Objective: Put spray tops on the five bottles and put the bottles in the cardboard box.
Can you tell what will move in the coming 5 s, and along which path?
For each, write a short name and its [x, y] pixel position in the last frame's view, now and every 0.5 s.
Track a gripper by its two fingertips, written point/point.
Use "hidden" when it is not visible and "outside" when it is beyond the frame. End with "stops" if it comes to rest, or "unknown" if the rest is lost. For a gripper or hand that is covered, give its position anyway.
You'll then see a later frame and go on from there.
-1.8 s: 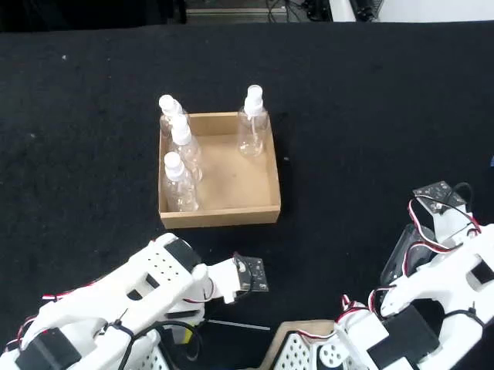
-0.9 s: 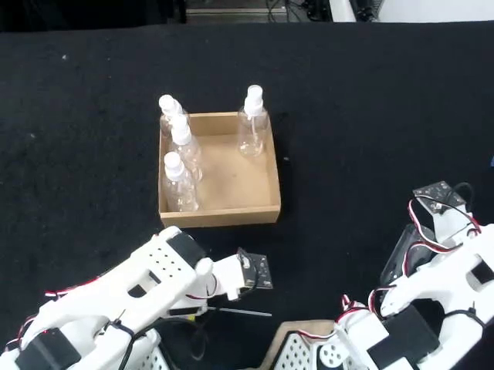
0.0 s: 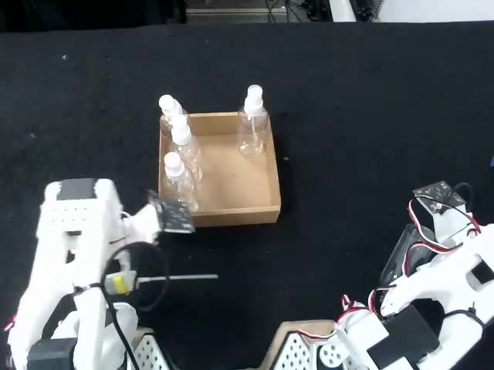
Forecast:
white spray top with dip tube: [140, 280] [101, 258] [72, 242] [77, 246] [74, 247] [74, 248] [75, 257] [74, 272] [69, 276] stops
left gripper: [116, 275]/[118, 288] [81, 259]/[87, 271] [55, 248]/[65, 260] [56, 250]/[70, 252] [50, 253]/[69, 237] [41, 258]/[66, 236] [39, 260]/[66, 239] [37, 264]/[65, 244] [33, 264]/[57, 240] [41, 272]/[72, 246] [48, 277]/[74, 256]

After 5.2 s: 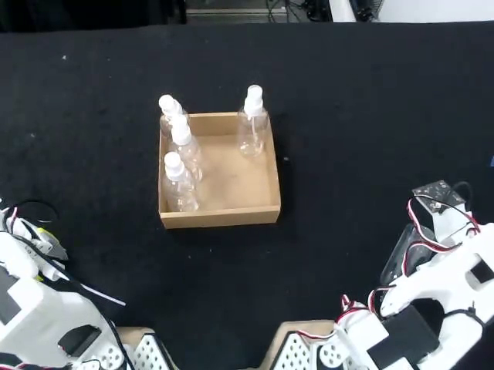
white spray top with dip tube: [67, 277] [66, 278] [65, 279] [62, 273] [61, 251] [63, 249] [59, 242] [58, 239] [74, 251] stops
clear plastic bottle: [404, 258] [404, 258] [404, 258] [404, 258] [404, 258] [404, 258] [404, 258] [404, 258] [404, 258] [402, 259] [395, 266]
left gripper: [49, 277]/[68, 260] [50, 277]/[69, 264] [51, 277]/[69, 265] [52, 264]/[72, 257] [54, 245]/[80, 238] [56, 240]/[80, 235] [53, 233]/[76, 229] [54, 230]/[76, 225] [68, 238]/[89, 232] stops
right gripper: [431, 257]/[443, 251] [431, 257]/[443, 251] [431, 257]/[443, 251] [431, 257]/[443, 251] [431, 257]/[443, 251] [431, 257]/[443, 251] [434, 255]/[446, 248] [444, 253]/[454, 245] [449, 258]/[456, 247] [432, 272]/[435, 258] [411, 285]/[413, 270]

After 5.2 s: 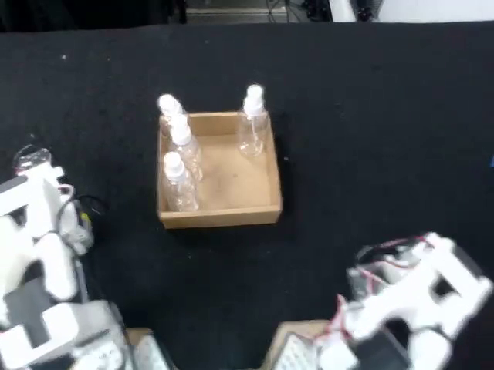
white spray top with dip tube: [75, 253] [75, 253] [75, 253] [75, 253] [75, 253] [75, 253] [75, 253] [68, 244] [60, 233] [52, 221] [79, 224]
clear plastic bottle: [392, 268] [388, 257] [389, 264] [389, 264] [389, 264] [389, 264] [389, 264] [395, 257] [401, 249] [408, 241] [410, 261]
left gripper: [69, 239]/[91, 234] [69, 239]/[91, 234] [69, 239]/[91, 234] [69, 239]/[91, 234] [69, 239]/[91, 234] [69, 239]/[91, 234] [69, 239]/[91, 234] [63, 229]/[84, 224] [55, 216]/[76, 210] [46, 203]/[67, 197] [73, 203]/[94, 200]
right gripper: [402, 290]/[404, 274] [387, 271]/[403, 254] [384, 267]/[408, 247] [410, 241]/[443, 231] [422, 220]/[455, 235] [418, 220]/[452, 234] [393, 266]/[420, 247] [391, 271]/[418, 247] [396, 267]/[424, 244] [401, 262]/[429, 240] [401, 277]/[430, 262]

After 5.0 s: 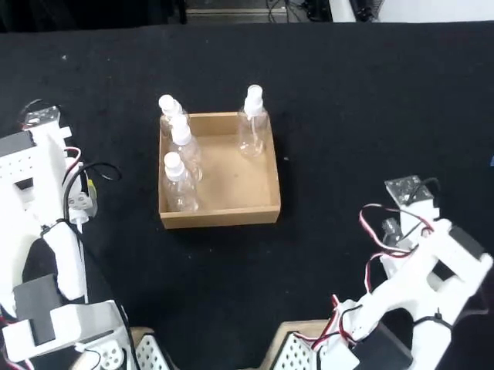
white spray top with dip tube: [79, 224] [79, 224] [79, 224] [80, 224] [79, 222] [72, 192] [70, 123] [98, 77] [134, 55] [150, 55] [170, 67]
clear plastic bottle: [410, 261] [402, 268] [402, 268] [402, 267] [403, 262] [402, 226] [382, 150] [337, 139] [307, 148] [280, 162] [263, 174]
left gripper: [73, 203]/[94, 200] [73, 203]/[95, 199] [73, 203]/[95, 199] [74, 203]/[95, 199] [73, 201]/[94, 197] [63, 165]/[85, 160] [54, 82]/[79, 77] [83, 42]/[114, 39] [120, 24]/[157, 23] [135, 20]/[172, 21] [156, 30]/[195, 34]
right gripper: [401, 277]/[430, 262] [394, 269]/[425, 252] [388, 266]/[420, 251] [384, 269]/[413, 252] [385, 264]/[414, 247] [385, 228]/[417, 215] [358, 141]/[403, 138] [311, 122]/[363, 114] [282, 131]/[331, 118] [255, 146]/[298, 130] [237, 160]/[274, 140]

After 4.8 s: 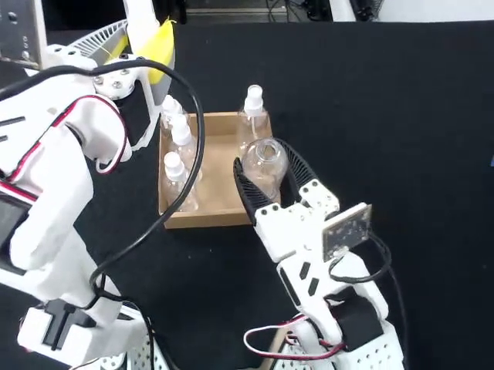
white spray top with dip tube: [148, 56] [202, 83] [213, 83] [224, 83] [235, 83] [235, 85] [235, 84] [239, 86] [243, 88] [250, 99] [257, 111]
clear plastic bottle: [262, 172] [264, 177] [257, 180] [250, 183] [243, 186] [244, 188] [245, 190] [245, 190] [245, 190] [246, 190] [249, 192]
left gripper: [134, 19]/[171, 20] [191, 45]/[231, 54] [202, 48]/[241, 56] [213, 51]/[251, 58] [225, 54]/[261, 59] [225, 56]/[261, 61] [226, 56]/[260, 60] [231, 59]/[265, 64] [235, 62]/[269, 67] [244, 75]/[278, 81] [254, 91]/[286, 98]
right gripper: [237, 158]/[274, 138] [238, 162]/[274, 142] [231, 166]/[266, 146] [224, 171]/[258, 151] [218, 175]/[250, 155] [219, 179]/[252, 159] [219, 181]/[252, 160] [220, 181]/[252, 160] [221, 180]/[252, 160] [221, 181]/[253, 160] [223, 183]/[257, 162]

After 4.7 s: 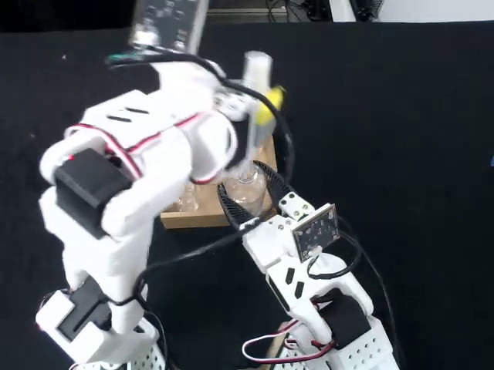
white spray top with dip tube: [252, 104] [259, 116] [251, 133] [247, 150] [245, 164] [245, 167] [247, 164] [258, 158] [268, 152] [266, 139] [261, 138]
clear plastic bottle: [246, 190] [251, 194] [249, 193] [249, 192] [249, 191] [249, 191] [250, 190] [257, 182] [265, 174] [262, 163] [259, 163]
left gripper: [249, 82]/[283, 88] [257, 97]/[289, 105] [247, 118]/[278, 125] [240, 134]/[269, 143] [235, 147]/[265, 158] [208, 148]/[248, 160] [110, 125]/[154, 125] [101, 141]/[139, 137] [91, 158]/[123, 149] [82, 161]/[111, 150] [78, 160]/[108, 149]
right gripper: [221, 181]/[254, 160] [224, 185]/[259, 163] [222, 183]/[257, 162] [222, 182]/[256, 161] [222, 182]/[256, 161] [222, 181]/[257, 161] [224, 179]/[259, 160] [233, 168]/[269, 152] [241, 158]/[279, 145] [240, 148]/[277, 137] [237, 149]/[272, 139]

